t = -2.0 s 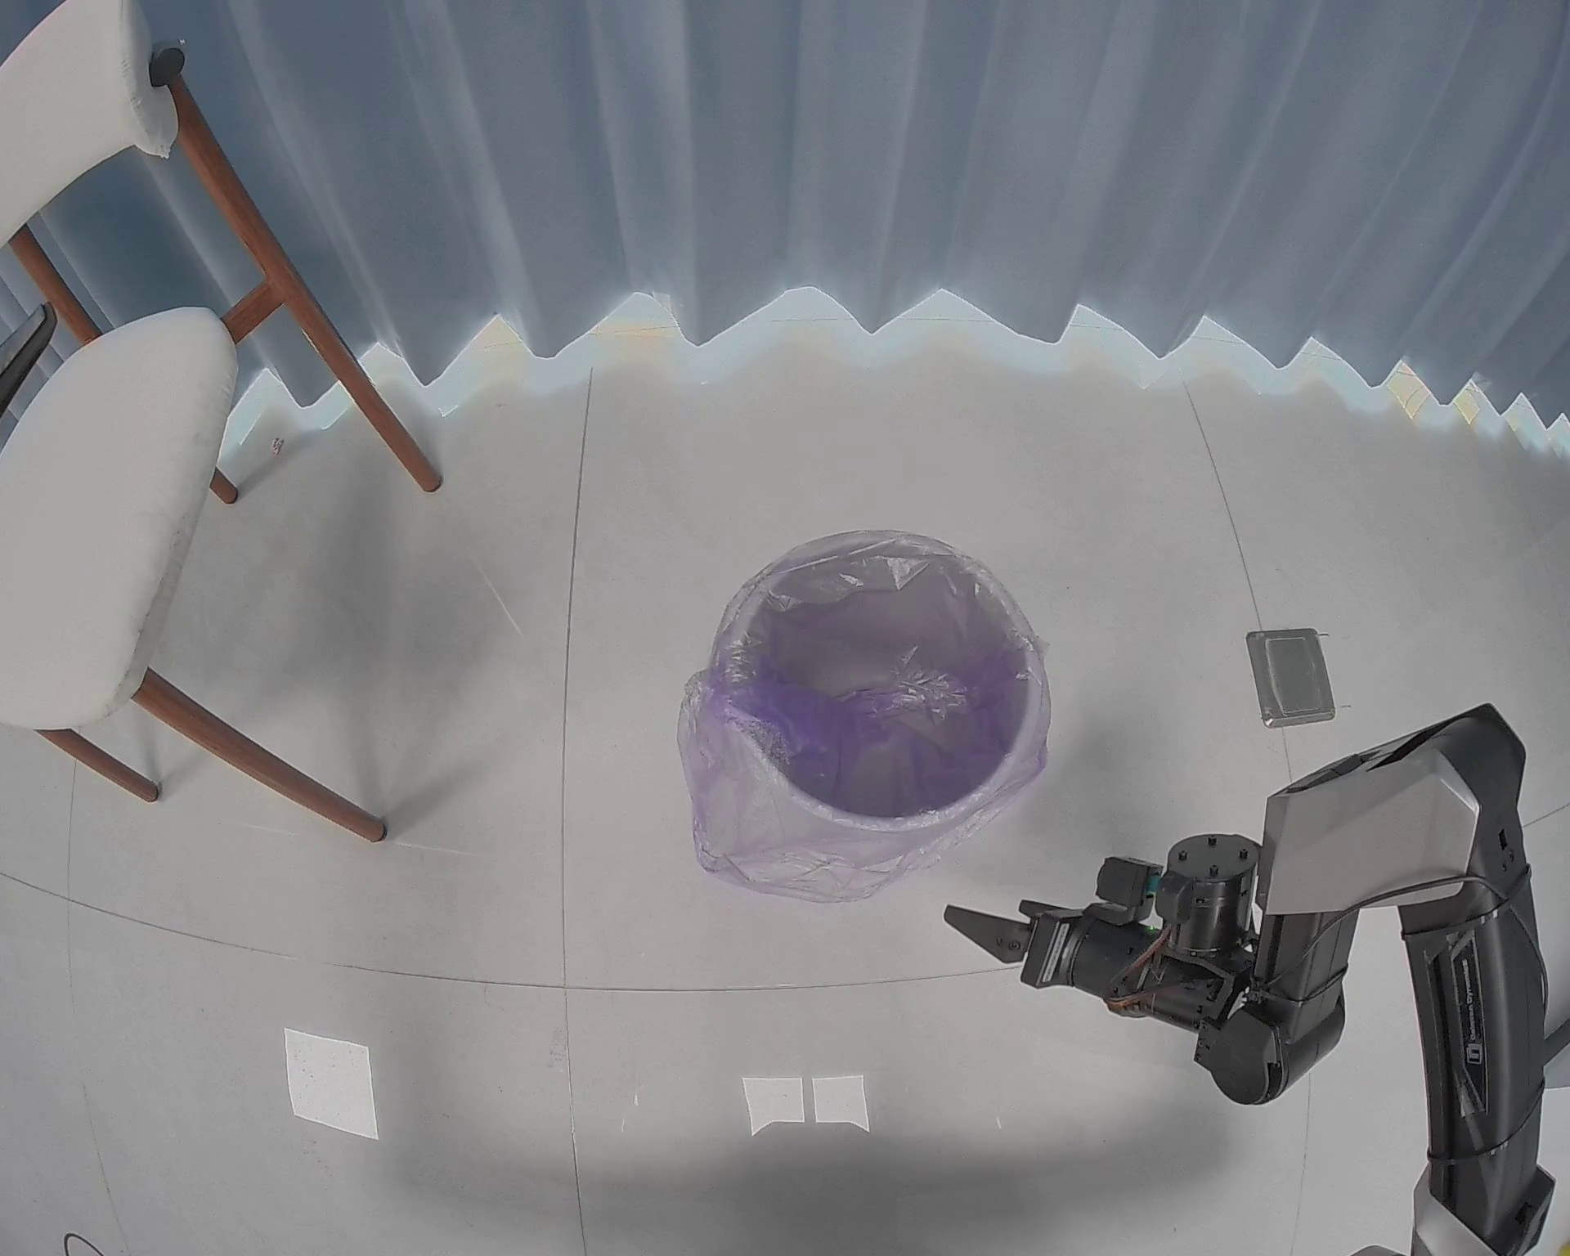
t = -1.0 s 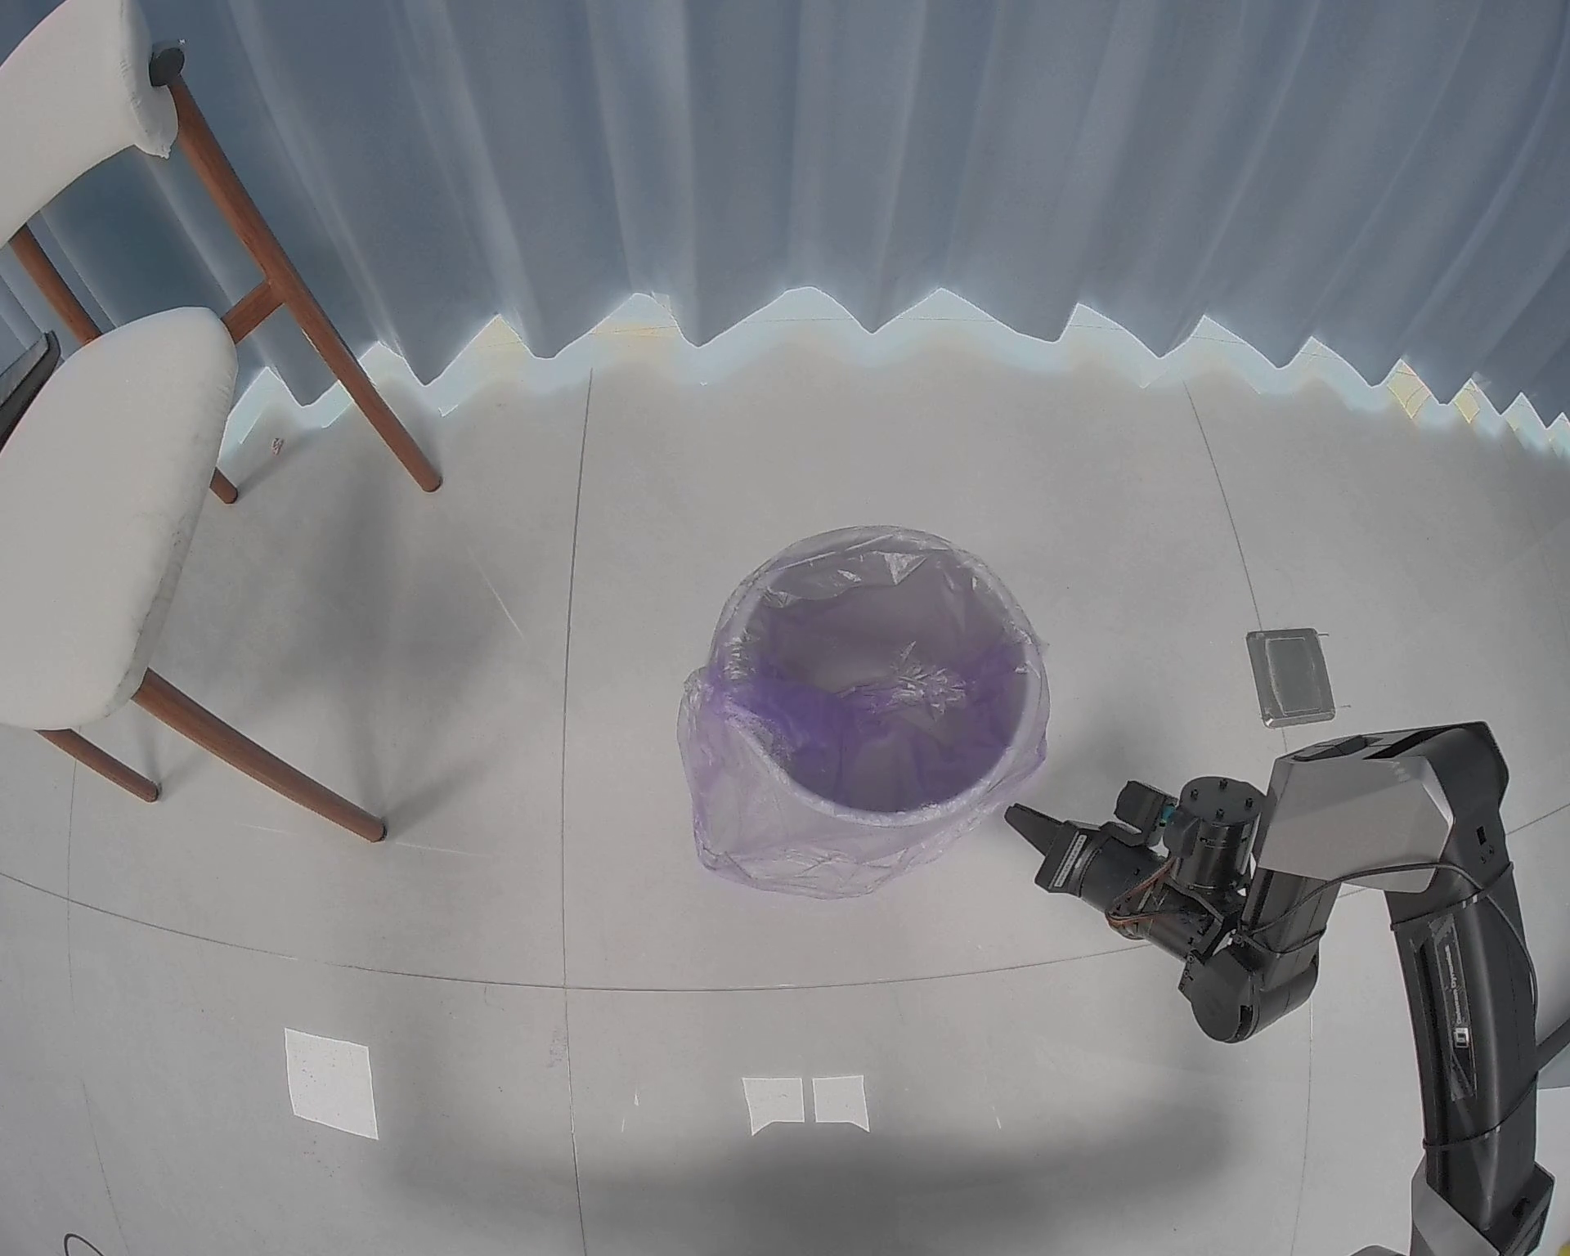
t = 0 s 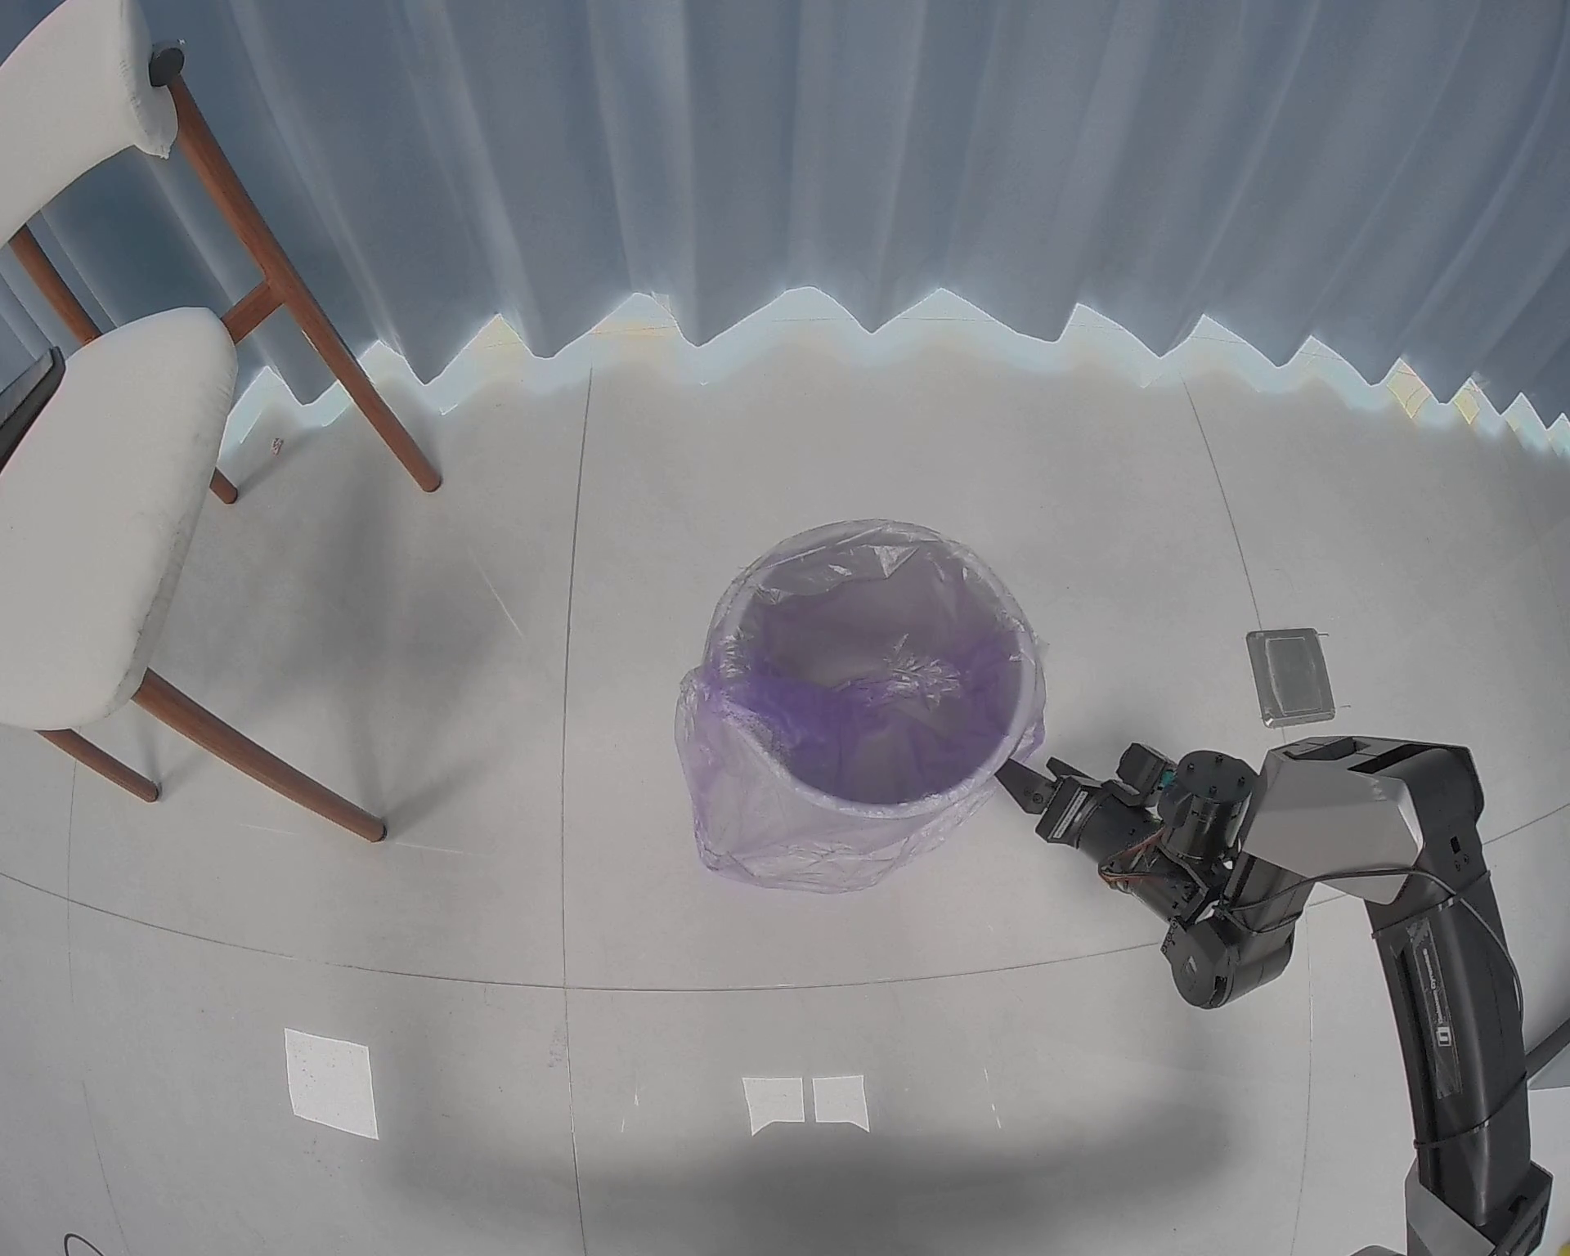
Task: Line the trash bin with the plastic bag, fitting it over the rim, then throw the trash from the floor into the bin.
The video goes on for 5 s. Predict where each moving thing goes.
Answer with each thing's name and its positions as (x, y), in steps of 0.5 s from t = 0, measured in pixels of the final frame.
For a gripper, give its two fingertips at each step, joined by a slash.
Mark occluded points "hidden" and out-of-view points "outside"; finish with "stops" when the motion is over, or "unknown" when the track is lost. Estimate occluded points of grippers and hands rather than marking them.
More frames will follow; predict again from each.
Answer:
round white trash bin: (871, 667) (871, 667) (871, 667) (871, 667) (871, 667) (871, 667) (871, 667) (871, 667) (871, 667) (843, 671) (762, 680)
purple plastic bag: (856, 704) (851, 709) (853, 707) (854, 706) (852, 708) (851, 709) (851, 709) (851, 709) (851, 709) (826, 711) (749, 715)
crumpled white paper: hidden hidden hidden hidden hidden hidden hidden hidden hidden (979, 675) (916, 679)
robot's left gripper: (46, 351)/outside (47, 354)/outside (46, 354)/outside (47, 355)/outside (48, 365)/outside (44, 364)/outside (56, 405)/outside (91, 335)/outside (291, 308)/(244, 190) (304, 296)/(243, 164) (292, 281)/(224, 148)
robot's right gripper: (992, 758)/(1052, 770) (995, 758)/(998, 758) (1013, 768)/(1016, 769) (1013, 786)/(1016, 787) (1001, 785)/(1026, 794) (1007, 799)/(1063, 828) (1088, 741)/(1137, 788) (1191, 687)/(1230, 747) (1219, 639)/(1286, 686) (1114, 679)/(1192, 705) (1060, 674)/(1142, 688)

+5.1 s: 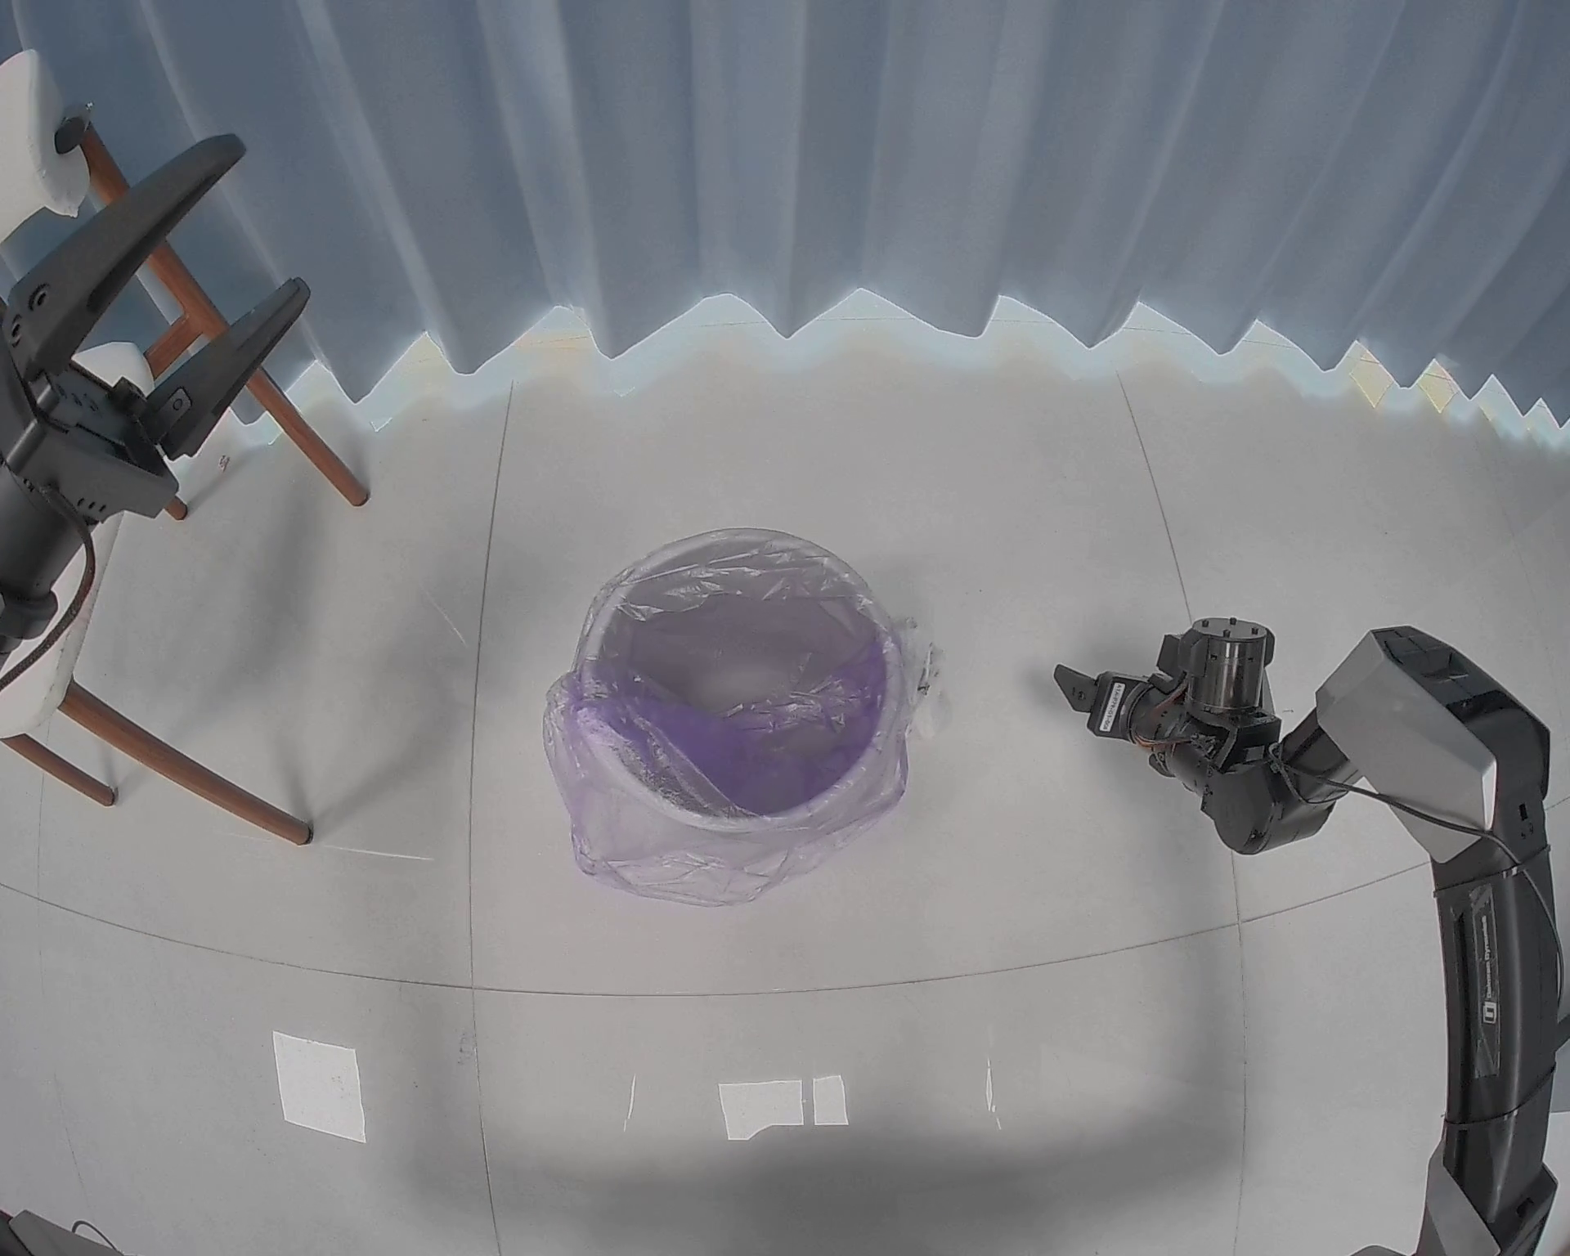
round white trash bin: (743, 682) (731, 692) (664, 698) (618, 713) (653, 720) (748, 721) (792, 733) stops
purple plastic bag: (731, 716) (721, 727) (658, 731) (615, 745) (649, 751) (740, 753) (779, 765) stops
crumpled white paper: (900, 679) (892, 688) (840, 693) (803, 706) (832, 709) (910, 705) (947, 710) stops
robot's left gripper: (289, 280)/(219, 146) (286, 279)/(198, 144) (279, 277)/(188, 144) (257, 299)/(169, 172) (222, 322)/(143, 206) (218, 319)/(132, 203) (219, 342)/(112, 237) (218, 342)/(108, 238) (215, 344)/(98, 243) (203, 344)/(77, 248) (154, 374)/(30, 308)
robot's right gripper: (1061, 675)/(1143, 688) (1073, 669)/(1150, 684) (1073, 660)/(1146, 689) (1051, 706)/(1119, 748) (1003, 760)/(1081, 797) (971, 744)/(1057, 758) (938, 713)/(1024, 723) (949, 710)/(1003, 716) (1009, 702)/(1013, 702) (1083, 721)/(1087, 722) (1007, 807)/(1012, 807)

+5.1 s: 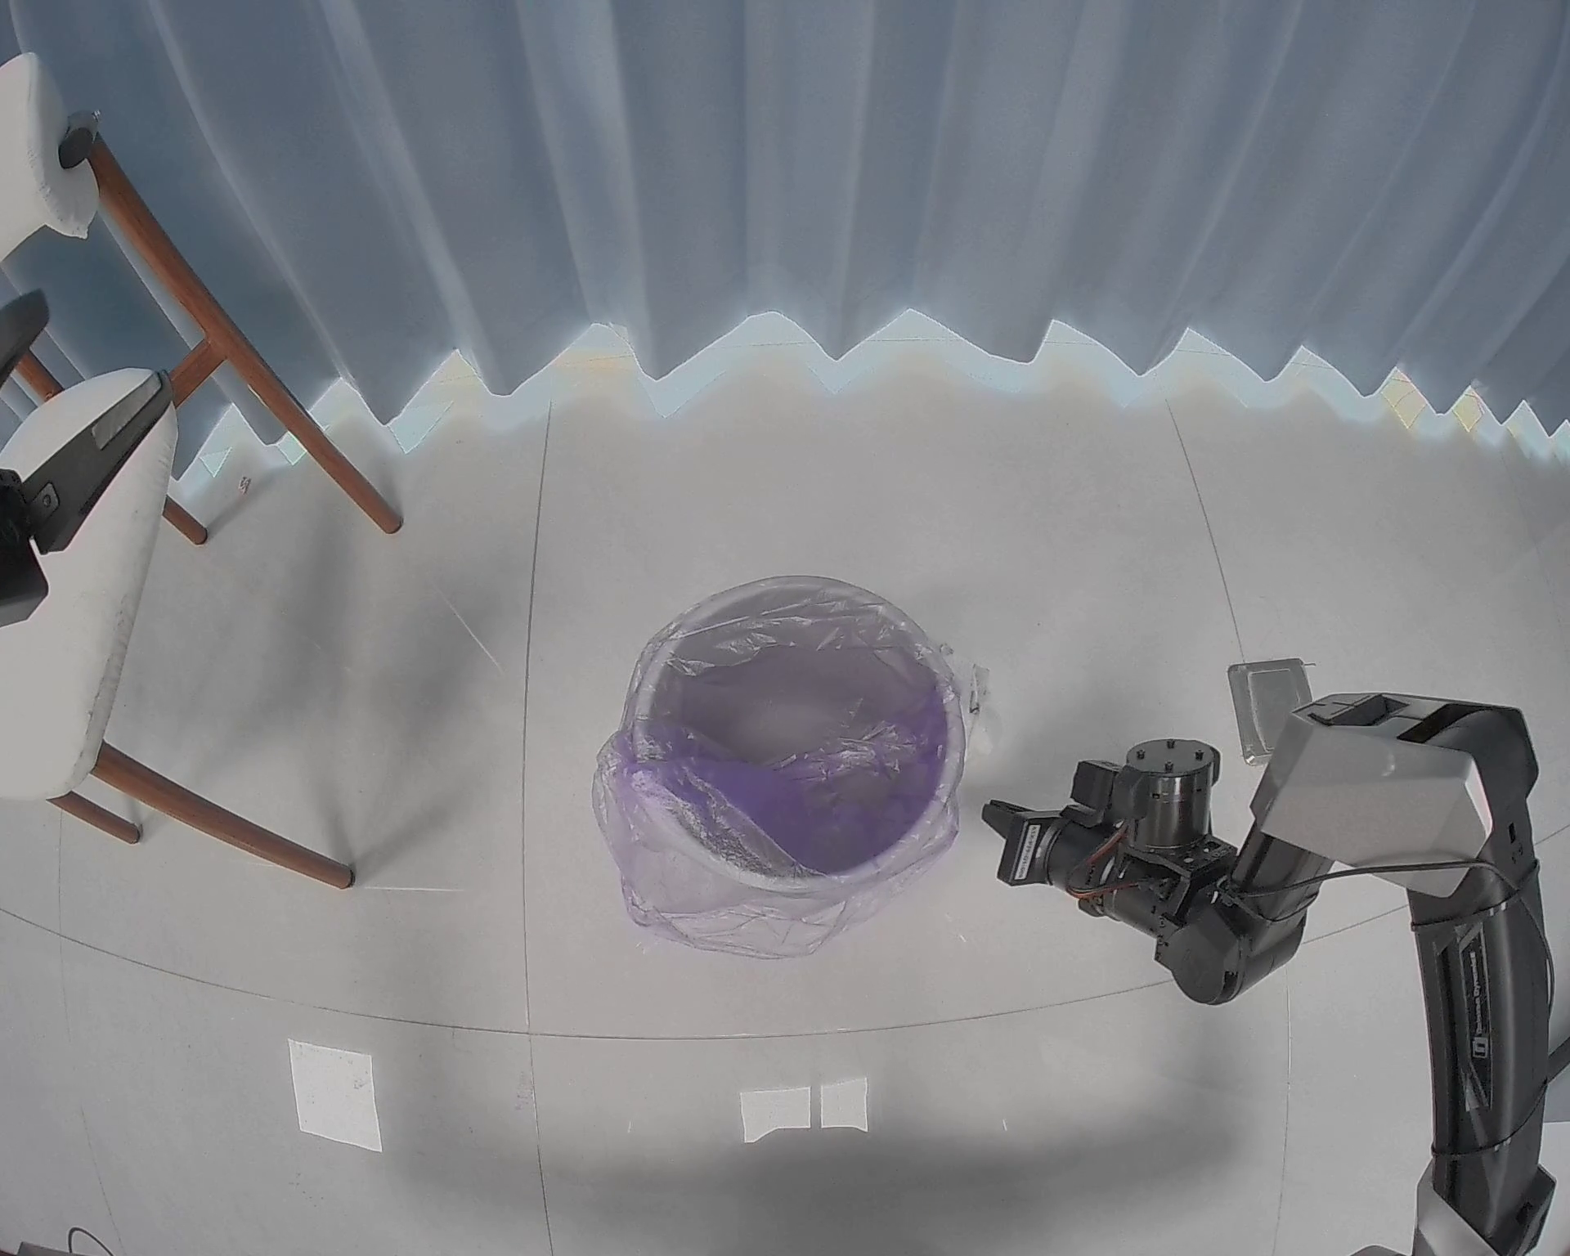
round white trash bin: (797, 736) (753, 721) (716, 712) (700, 747) (700, 794) (703, 817) (706, 839) stops
purple plastic bag: (782, 768) (738, 756) (703, 745) (689, 775) (690, 818) (692, 840) (694, 861) stops
crumpled white paper: (942, 702) (942, 702) (942, 702) (944, 730) (949, 764) (953, 778) (957, 792) (895, 787) (832, 781) (770, 775) (756, 805)
robot's left gripper: (153, 374)/(24, 309) (154, 372)/(10, 308) (154, 385)/(10, 326) (136, 399)/outside (124, 393)/outside (127, 399)/outside (123, 396)/outside (114, 401)/outside (101, 402)/outside stops
robot's right gripper: (989, 814)/(993, 813) (893, 791)/(897, 791) (876, 772)/(881, 772) (967, 728)/(1049, 739) (950, 756)/(1034, 756) (945, 779)/(1001, 778) (990, 767)/(996, 768) (1051, 630)/(1057, 633) (916, 669)/(924, 668) (810, 739)/(819, 737) (794, 771)/(802, 768)

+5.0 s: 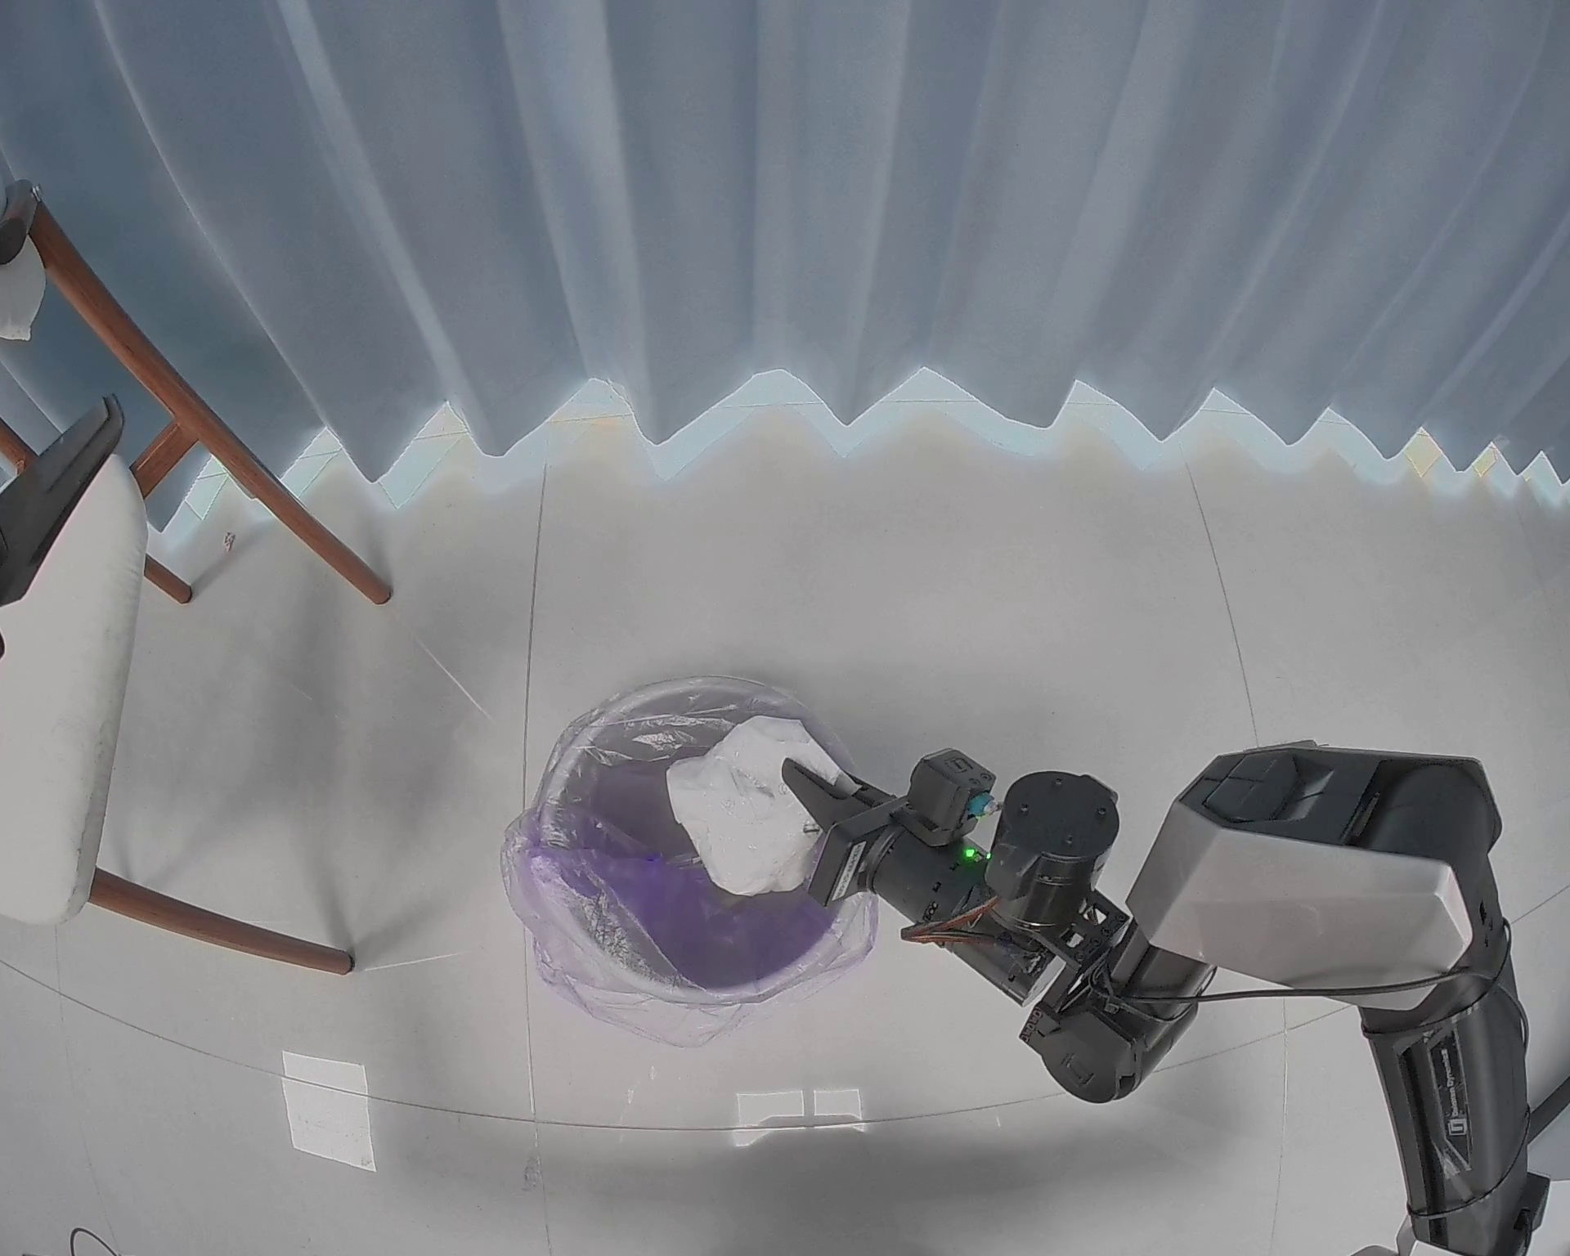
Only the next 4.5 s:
crumpled white paper: (756, 805) (697, 819) stops
robot's left gripper: (98, 400)/outside (98, 397)/outside (98, 400)/outside (98, 430)/outside (45, 618)/outside (42, 1111)/outside (106, 1052)/(194, 1222) (27, 1031)/(128, 1067) (42, 1041)/(147, 1083) (72, 1055)/(186, 1115)
robot's right gripper: (794, 771)/(802, 768) (733, 805)/(837, 772) (739, 761)/(848, 730) (1005, 654)/(1106, 631) (1428, 714)/(1495, 695) (1484, 953)/(1550, 908) (1490, 1034)/(1556, 989) (1501, 1029)/outside (1505, 1024)/outside (1473, 1057)/(1557, 997)

